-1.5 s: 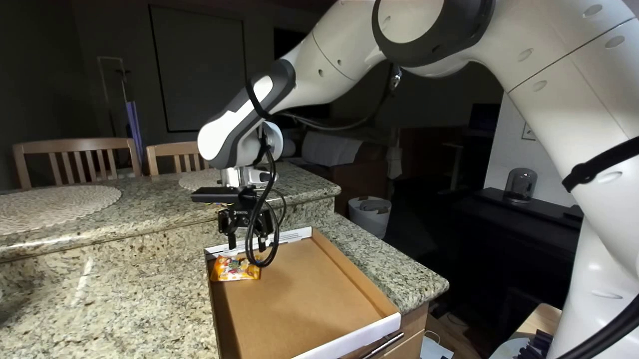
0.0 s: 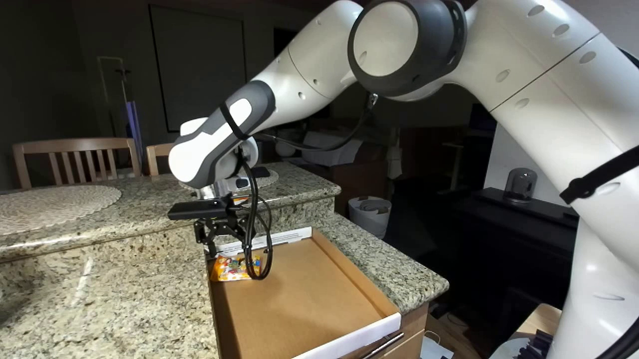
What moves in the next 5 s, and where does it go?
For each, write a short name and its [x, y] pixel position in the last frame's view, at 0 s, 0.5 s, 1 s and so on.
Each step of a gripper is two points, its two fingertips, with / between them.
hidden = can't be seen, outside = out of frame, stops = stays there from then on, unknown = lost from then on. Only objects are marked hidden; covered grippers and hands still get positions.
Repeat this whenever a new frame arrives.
orange and white snack packet: [236, 268] [237, 268] [238, 267] [240, 266] [242, 261] [244, 247] [251, 260] [255, 266] stops
gripper: [247, 254]/[217, 255] [246, 256]/[216, 259] [247, 258]/[229, 260] [240, 258]/[236, 258] [241, 257]/[240, 257] [245, 232]/[244, 232] [246, 200]/[244, 200] [247, 189]/[246, 189] [266, 230]/[250, 231] [274, 242]/[243, 242] [284, 267]/[249, 270]

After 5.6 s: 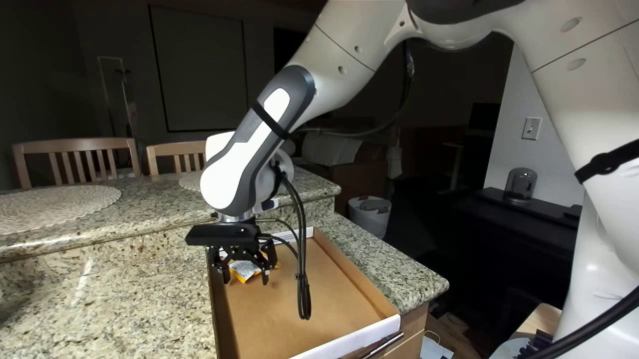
orange and white snack packet: [255, 266] [252, 263] [251, 259] [249, 258] [251, 258] [261, 250] [270, 227] [270, 190] [266, 163] [254, 162] [256, 172]
gripper: [265, 282]/[230, 281] [257, 276]/[228, 273] [246, 274]/[232, 272] [238, 273]/[238, 273] [239, 273]/[238, 273] [245, 263]/[245, 262] [253, 236]/[252, 236] [258, 188]/[258, 188] [246, 163]/[245, 163] [231, 166]/[230, 166] [239, 175]/[238, 175]

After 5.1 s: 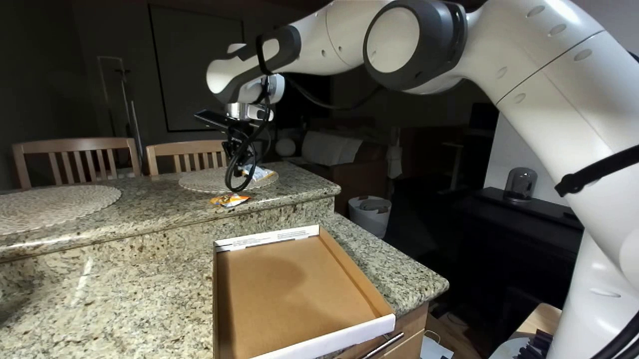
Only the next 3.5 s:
orange and white snack packet: [257, 174] [259, 190] [258, 196] stops
gripper: [239, 176]/[239, 176] [240, 178]/[233, 174] [243, 176]/[228, 168] [255, 182]/[234, 172] [278, 206]/[252, 198] [320, 230]/[288, 229] [326, 216]/[289, 217] [336, 184]/[299, 194]

